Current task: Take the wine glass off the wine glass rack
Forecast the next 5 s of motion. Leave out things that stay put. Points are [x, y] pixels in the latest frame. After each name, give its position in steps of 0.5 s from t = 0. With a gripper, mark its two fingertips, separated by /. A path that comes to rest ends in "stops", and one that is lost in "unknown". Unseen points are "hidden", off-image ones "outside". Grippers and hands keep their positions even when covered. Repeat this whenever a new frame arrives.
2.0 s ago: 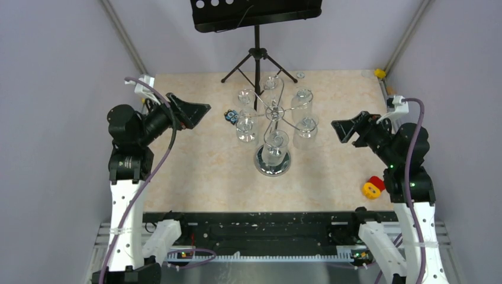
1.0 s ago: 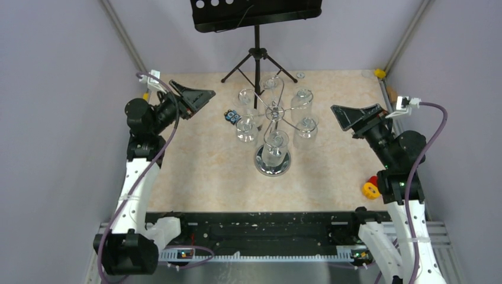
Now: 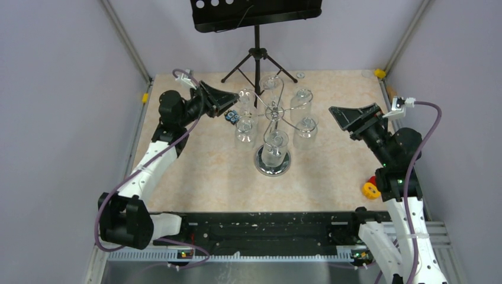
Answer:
clear wine glass: [248, 104] [248, 104] [243, 105] [245, 96] [249, 95] [245, 106] [231, 114] [217, 109] [214, 104] stops
robot's left gripper: [237, 98]/[238, 95] [237, 95]/[237, 95] [236, 93]/[236, 93] [236, 84]/[236, 84] [244, 86]/[244, 86] [242, 99]/[242, 99] [226, 102]/[226, 102] [208, 97]/[208, 97] [204, 92]/[204, 92] stops
robot's right gripper: [332, 107]/[339, 113] [332, 108]/[338, 114] [337, 109]/[343, 115] [339, 110]/[344, 116] [338, 110]/[344, 117] [332, 110]/[339, 116] [323, 113]/[330, 116] [275, 121]/[280, 112] [240, 109]/[247, 87] [211, 120]/[213, 98] [208, 113]/[208, 103]

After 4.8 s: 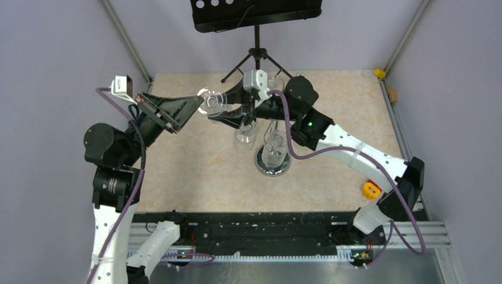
clear wine glass: [216, 104] [215, 108] [221, 98] [243, 82] [235, 85] [228, 87] [223, 87] [210, 69] [196, 93] [189, 123] [191, 132]
robot's left gripper: [202, 95]/[202, 95] [201, 95]/[200, 94] [189, 102]/[188, 97] [202, 104]/[202, 104] [207, 103]/[203, 105] [208, 97]/[203, 96] [203, 93]/[203, 93] [194, 78]/[194, 78] [180, 89]/[180, 89] [194, 126]/[194, 126] [197, 126]/[197, 125]
robot's right gripper: [208, 116]/[209, 104] [206, 110]/[206, 109] [216, 88]/[216, 88] [266, 55]/[266, 55] [253, 61]/[253, 61] [244, 65]/[244, 65] [243, 71]/[243, 70] [251, 82]/[247, 72] [252, 104]/[257, 94] [312, 115]/[323, 105] [305, 122]/[320, 114]

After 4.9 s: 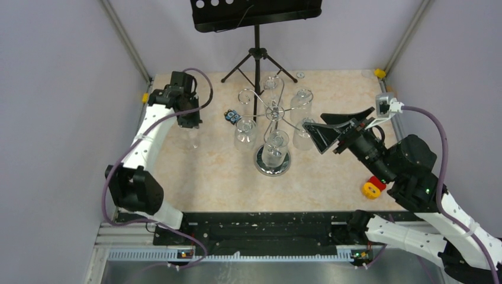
robot's left gripper: [196, 126]/[197, 126] [196, 125]/[197, 125] [192, 123]/[198, 123] [178, 112]/[202, 109] [198, 91]/[216, 86] [236, 66]/[247, 59] [258, 76]/[266, 71] [262, 80]/[269, 76] [268, 78]/[270, 76] [272, 79]/[272, 78] [273, 74]/[273, 74]
robot's right gripper: [304, 122]/[320, 114] [298, 120]/[315, 115] [288, 123]/[307, 119] [289, 118]/[305, 115] [268, 110]/[282, 107] [271, 104]/[285, 101] [274, 105]/[288, 102] [277, 106]/[290, 103] stops

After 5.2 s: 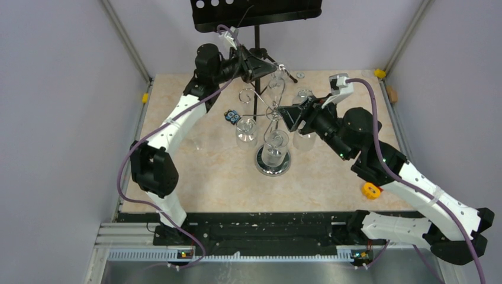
clear wine glass: [276, 82] [278, 83] [274, 89] [258, 86] [246, 74] [233, 77] [225, 82] [221, 82] [217, 84] [216, 87] [215, 88]
robot's left gripper: [276, 67]/[276, 67] [277, 69]/[277, 69] [271, 76]/[271, 76] [261, 75]/[261, 75] [244, 60]/[244, 60] [221, 61]/[221, 61] [214, 71]/[214, 71] [213, 72]/[213, 72] [208, 75]/[208, 75] stops
robot's right gripper: [280, 107]/[291, 105] [280, 107]/[292, 105] [278, 108]/[293, 105] [278, 109]/[295, 105] [271, 112]/[285, 106] [241, 101]/[253, 88] [226, 107]/[234, 86] [214, 97]/[217, 86] [215, 96]/[221, 81] [208, 91]/[211, 82] [209, 88]/[210, 83]

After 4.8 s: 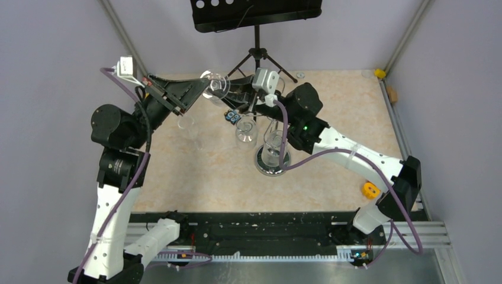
clear wine glass: [216, 88] [215, 87] [220, 79] [231, 75] [238, 72] [235, 72] [234, 70] [221, 68] [199, 69] [194, 95] [208, 119]
robot's left gripper: [208, 78]/[208, 78] [207, 77]/[207, 77] [197, 76]/[199, 74] [205, 82]/[211, 80] [212, 85]/[213, 84] [212, 83]/[208, 81] [215, 75]/[215, 75] [205, 69]/[205, 69] [195, 71]/[195, 71] [198, 94]/[198, 94] [213, 114]/[213, 114]
robot's right gripper: [209, 87]/[210, 84] [209, 85]/[209, 84] [217, 65]/[217, 64] [254, 41]/[254, 41] [256, 46]/[256, 46] [252, 48]/[252, 48] [254, 49]/[254, 49] [250, 56]/[248, 54] [248, 59]/[246, 58] [243, 80]/[247, 73] [287, 98]/[300, 86]

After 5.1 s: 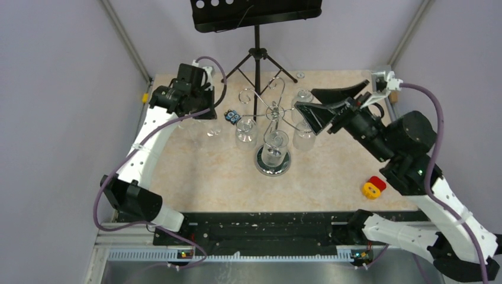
clear wine glass: [210, 122] [214, 130] [216, 134] stops
robot's left gripper: [215, 116]/[215, 116] [222, 123]/[222, 123] [223, 128]/[224, 128] [219, 125]/[227, 126] [206, 105]/[225, 107] [200, 99]/[223, 100] stops
robot's right gripper: [295, 101]/[309, 90] [288, 123]/[304, 116] [294, 121]/[308, 115] [292, 122]/[307, 116] [292, 124]/[306, 118] [286, 128]/[294, 131] [288, 136]/[291, 141] [287, 132]/[288, 136] [287, 134]/[287, 137] stops

